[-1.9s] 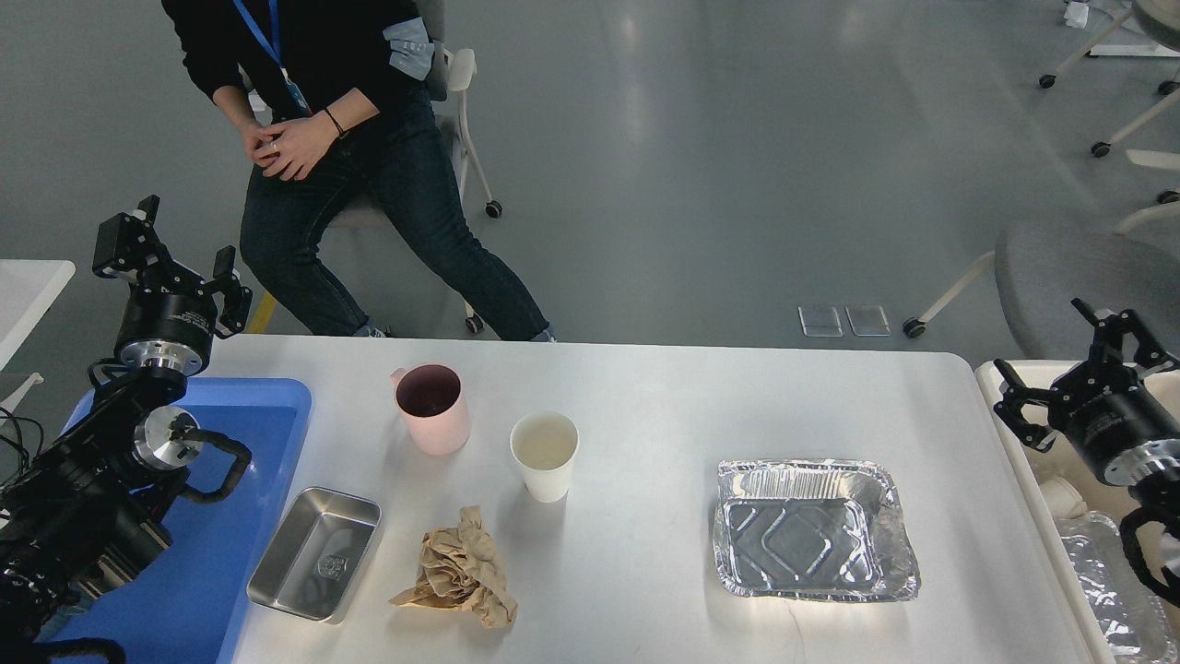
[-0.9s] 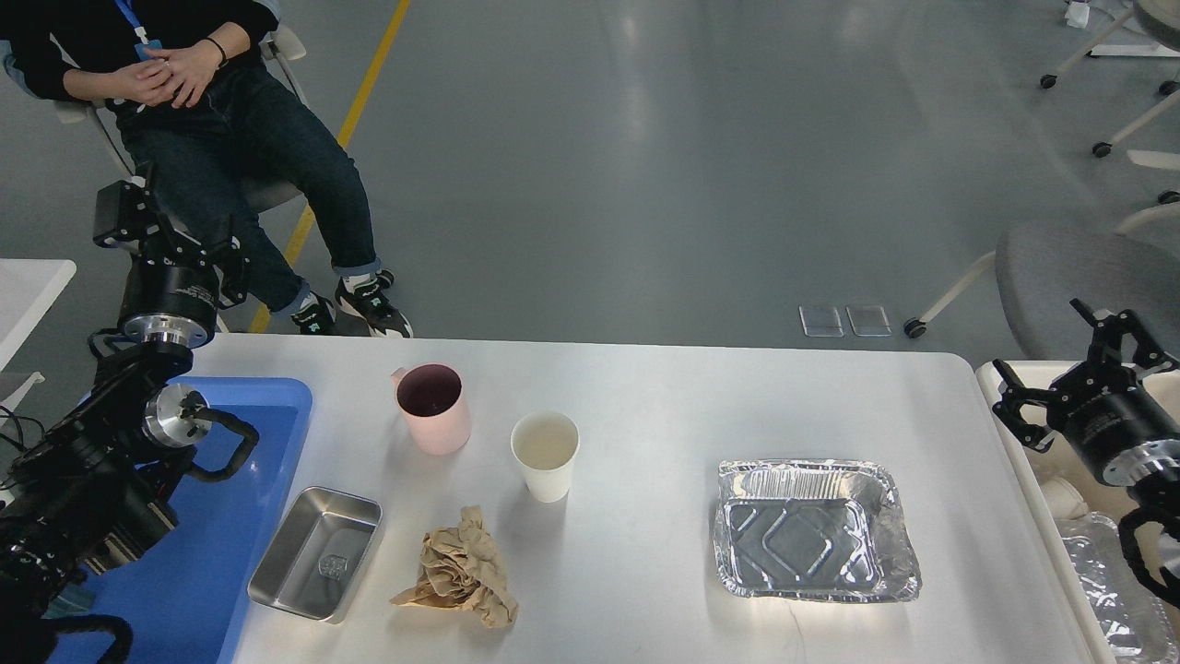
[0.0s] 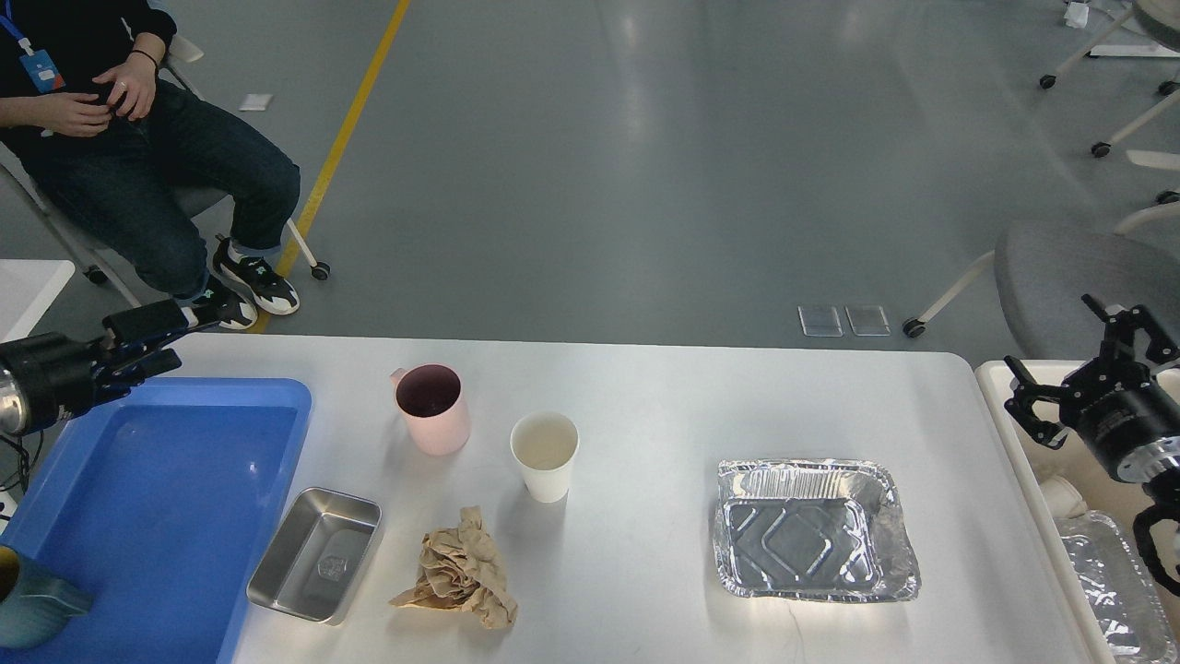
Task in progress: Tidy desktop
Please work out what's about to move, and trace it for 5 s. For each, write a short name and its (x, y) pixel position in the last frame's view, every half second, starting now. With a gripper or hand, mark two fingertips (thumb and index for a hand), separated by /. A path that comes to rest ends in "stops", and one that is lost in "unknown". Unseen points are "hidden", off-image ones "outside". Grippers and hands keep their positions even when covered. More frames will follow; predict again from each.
hand on the left: (96, 98)/(111, 112) (78, 98)/(92, 122) (60, 111)/(73, 127) stops
hand on the right: (96, 79)/(107, 109) (74, 92)/(92, 118) (63, 102)/(76, 124) stops
robot's left gripper: (216, 305)/(178, 344) (74, 355)/(18, 385) outside (154, 280)/(96, 298) (345, 323)/(290, 333) (353, 348)/(292, 373) (407, 369)/(349, 394) (422, 376)/(366, 402) (421, 384)/(378, 404) (404, 399)/(390, 405) (396, 402)/(396, 402)

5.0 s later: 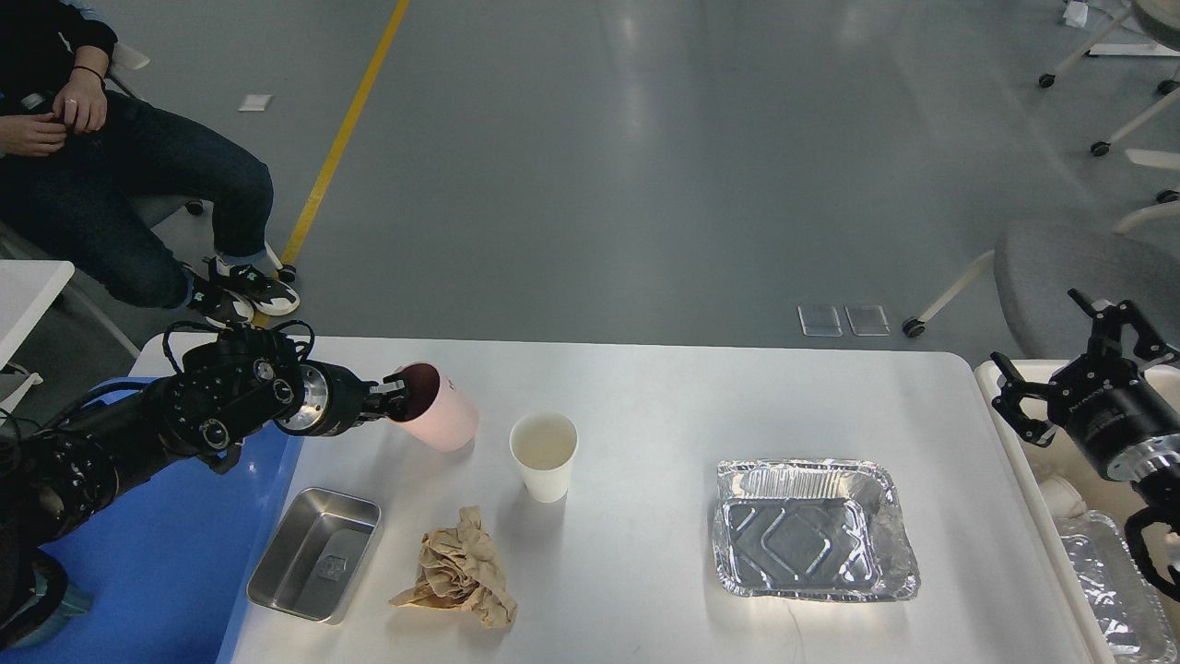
pink mug: (433, 406) (410, 361) (336, 226) (265, 101) (203, 222) (143, 362) (115, 529) (106, 614) (94, 584) (106, 574) (144, 587)
hand on the left: (53, 114)/(66, 127) (57, 113)/(70, 126) (55, 116)/(68, 132) (52, 116)/(65, 131) (52, 112)/(66, 127) (54, 111)/(68, 125) (54, 111)/(67, 125) (51, 108)/(66, 123) (39, 96)/(55, 109) (28, 88)/(42, 103) (28, 86)/(43, 103)
hand on the right: (55, 103)/(68, 125) (58, 103)/(71, 125) (58, 103)/(71, 125) (55, 103)/(68, 125) (54, 103)/(68, 125) (55, 103)/(69, 125) (54, 103)/(69, 125) (50, 103)/(65, 125) (31, 92)/(49, 117) (16, 83)/(34, 108) (14, 85)/(32, 107)
robot's left gripper: (395, 402)/(395, 402) (370, 361)/(370, 361) (305, 226)/(305, 226) (213, 100)/(213, 100) (125, 165)/(125, 165) (100, 377)/(100, 377) (48, 532)/(48, 532) (69, 601)/(69, 601) (30, 583)/(30, 583) (75, 558)/(75, 558) (104, 579)/(104, 579)
robot's right gripper: (1069, 284)/(998, 342) (1070, 286)/(999, 344) (1074, 286)/(1002, 344) (1074, 278)/(1002, 337) (1093, 271)/(1018, 330) (1092, 266)/(1018, 325) (1090, 264)/(1015, 323) (1087, 264)/(1013, 323) stops

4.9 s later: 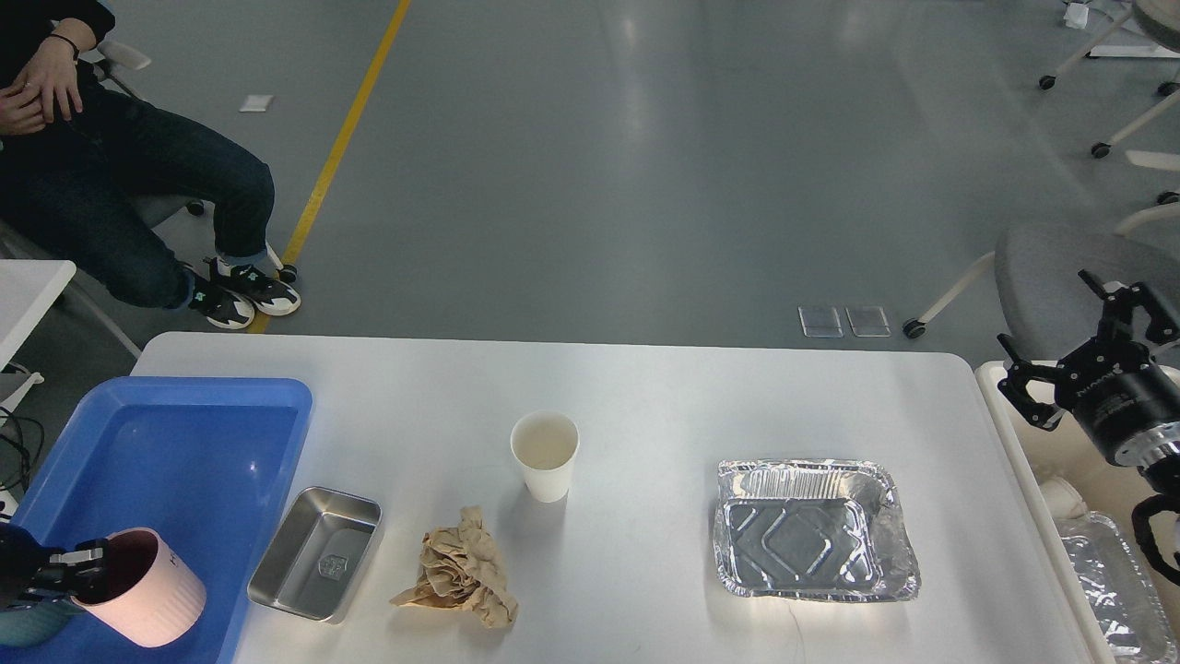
hand on the left: (28, 87)/(42, 103) (29, 85)/(44, 103) (30, 91)/(45, 108) (31, 95)/(47, 111) (28, 87)/(46, 101) (31, 88)/(49, 101) (35, 90)/(52, 103) (44, 91)/(61, 103) (63, 103)/(79, 113) (94, 117)/(109, 128) (132, 110)/(145, 126)
hand on the right: (13, 85)/(31, 107) (17, 85)/(33, 105) (11, 75)/(23, 100) (5, 64)/(12, 94) (0, 34)/(5, 61) outside outside outside outside (122, 109)/(136, 120) (131, 99)/(139, 121)
robot's left gripper: (95, 581)/(95, 581) (128, 567)/(98, 577) (154, 529)/(80, 556) (150, 467)/(73, 498) (179, 283)/(134, 324) outside outside (130, 376)/(52, 404) (261, 426)/(190, 448) (282, 485)/(206, 499) (325, 490)/(253, 506)

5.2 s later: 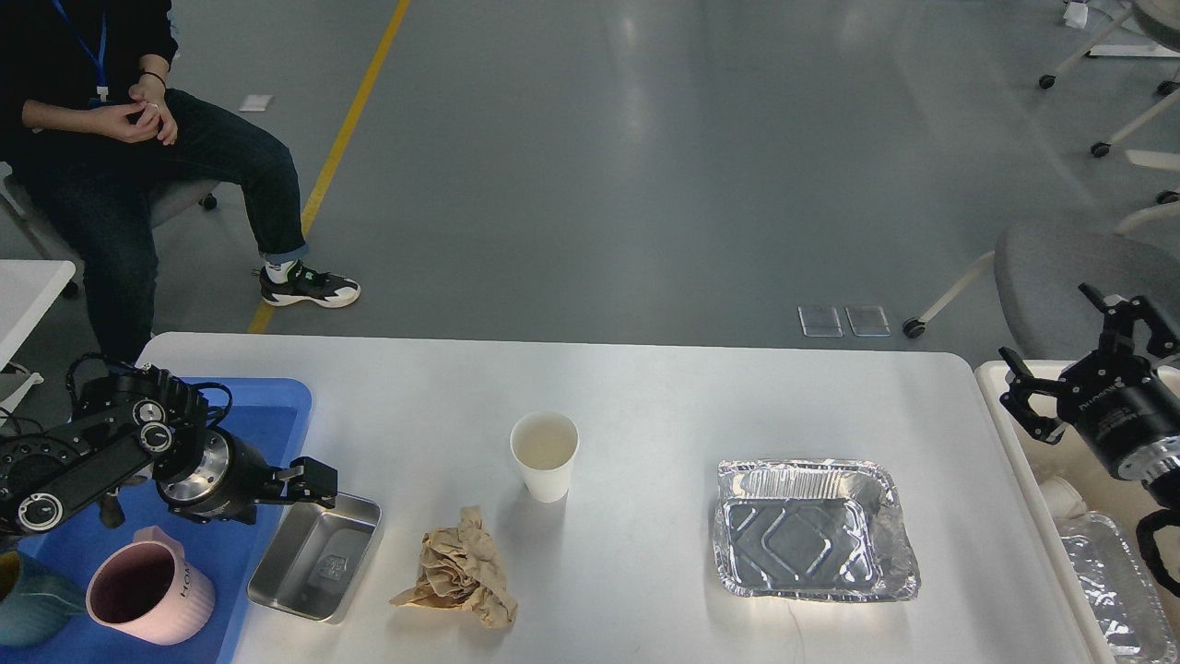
small stainless steel tray: (315, 553) (315, 553) (318, 547) (322, 539) (330, 495) (338, 448) (273, 291) (168, 209) (103, 287) (137, 331) (144, 370)
hand on the left: (144, 107)/(157, 124) (138, 72)/(149, 87) (135, 47)/(137, 65) (148, 32)/(138, 53) (160, 35)/(149, 52) (171, 38)/(160, 52) (170, 27)/(159, 43) (162, 23)/(151, 41) (159, 22)/(146, 41) (154, 28)/(138, 45) (152, 29)/(135, 46)
hand on the right: (135, 94)/(140, 122) (122, 61)/(120, 85) outside outside outside outside outside outside outside outside outside
robot's left gripper: (329, 493)/(257, 508) (306, 520)/(268, 526) (292, 529)/(278, 530) (279, 530)/(279, 530) (282, 516)/(282, 516) (293, 454)/(293, 454) (231, 296)/(231, 296) (87, 131)/(87, 131) (26, 283)/(26, 283) (83, 352)/(83, 352) (81, 403)/(81, 403)
robot's right gripper: (1080, 278)/(1007, 337) (1081, 282)/(1007, 341) (1080, 287)/(1007, 345) (1080, 290)/(1007, 348) (1083, 293)/(1010, 351) (1093, 292)/(1018, 350) (1105, 292)/(1029, 350) (1125, 284)/(1046, 342) (1124, 283)/(1046, 342) (1121, 286)/(1043, 344) (1117, 292)/(1040, 350)

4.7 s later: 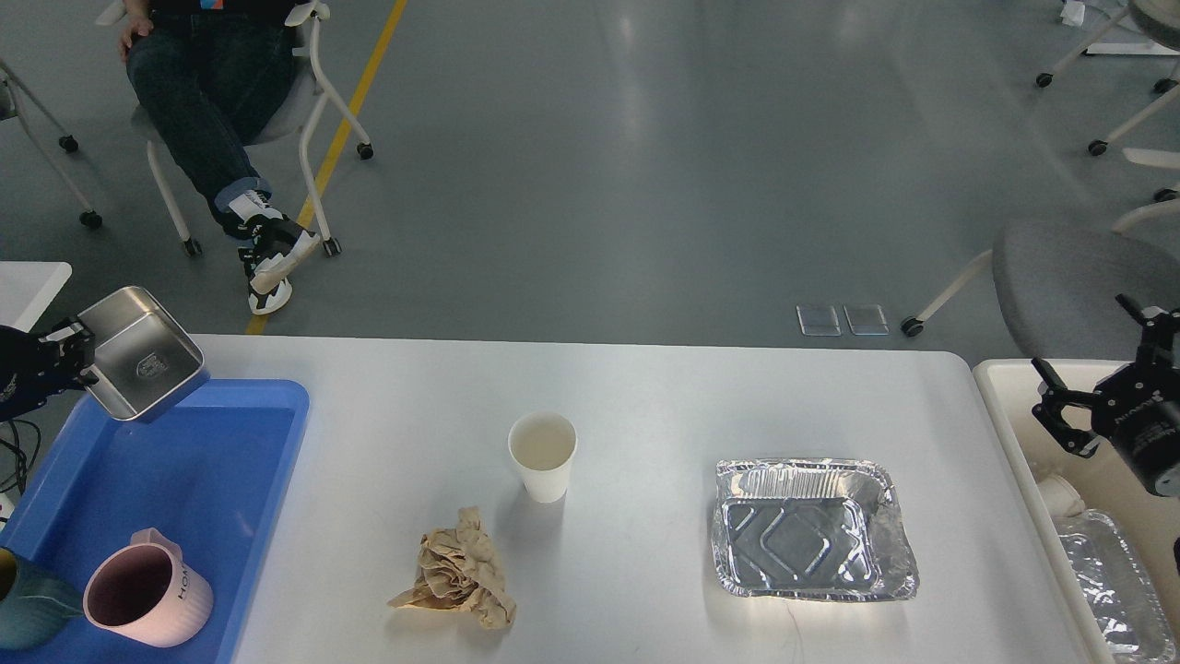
small stainless steel tray: (138, 354) (149, 384) (151, 417) (150, 443) (156, 445) (164, 454) stops
robot's left gripper: (78, 376)/(78, 376) (96, 410)/(96, 410) (91, 443)/(91, 443) (98, 468)/(98, 468) (102, 460)/(88, 473) (134, 390)/(92, 435) (245, 204)/(207, 266) (331, 115)/(370, 195) (340, 198)/(414, 239) (334, 239)/(409, 267) (340, 256)/(413, 286)
robot's right gripper: (1117, 289)/(1040, 347) (1117, 292)/(1040, 350) (1118, 297)/(1041, 355) (1116, 298)/(1039, 356) (1116, 305)/(1040, 363) (1112, 306)/(1037, 364) (1114, 304)/(1038, 362) (1112, 305)/(1037, 364) (1107, 319)/(1033, 378) (1085, 332)/(1020, 396) (1123, 381)/(1148, 457)

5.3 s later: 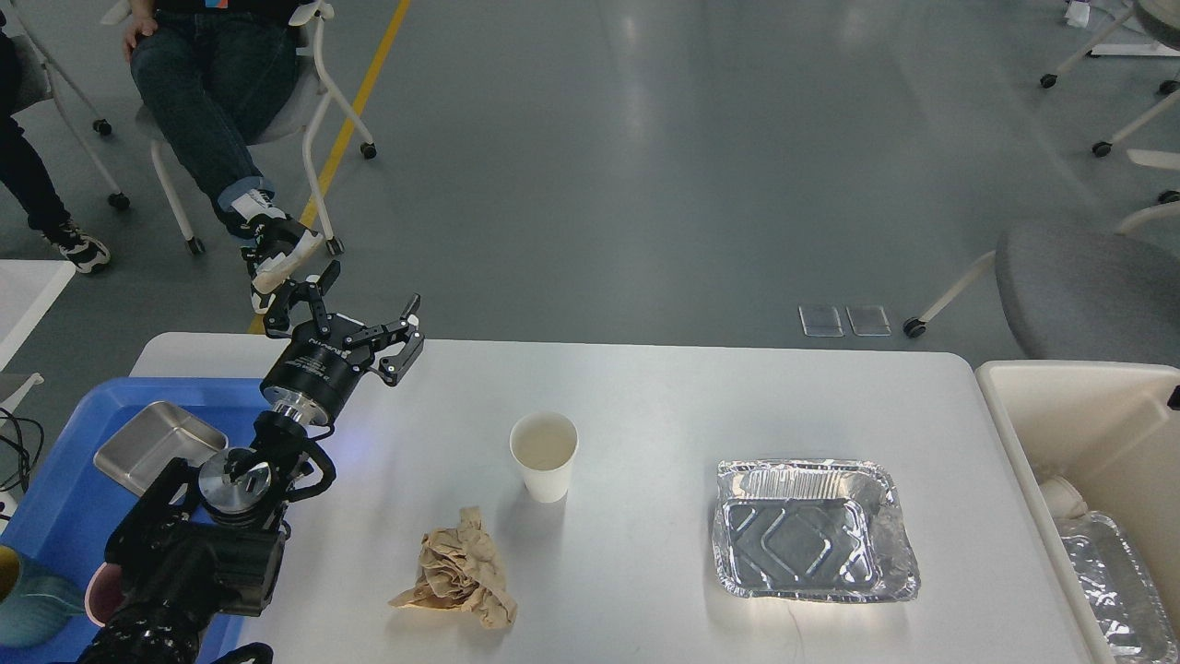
robot's left gripper: (349, 268)/(420, 299) (364, 275)/(433, 308) (366, 272)/(434, 304) (364, 275)/(432, 307) (364, 276)/(432, 308) (364, 279)/(432, 311) (358, 285)/(425, 317) (354, 287)/(421, 320) (334, 289)/(402, 322) stops
robot's right gripper: (1168, 389)/outside outside outside (1172, 462)/outside (1060, 468)/(1148, 501) (1040, 463)/(1123, 498) (978, 487)/(1044, 532) (921, 480)/(980, 528) (868, 489)/(932, 517) (849, 463)/(906, 490) (851, 385)/(900, 423)

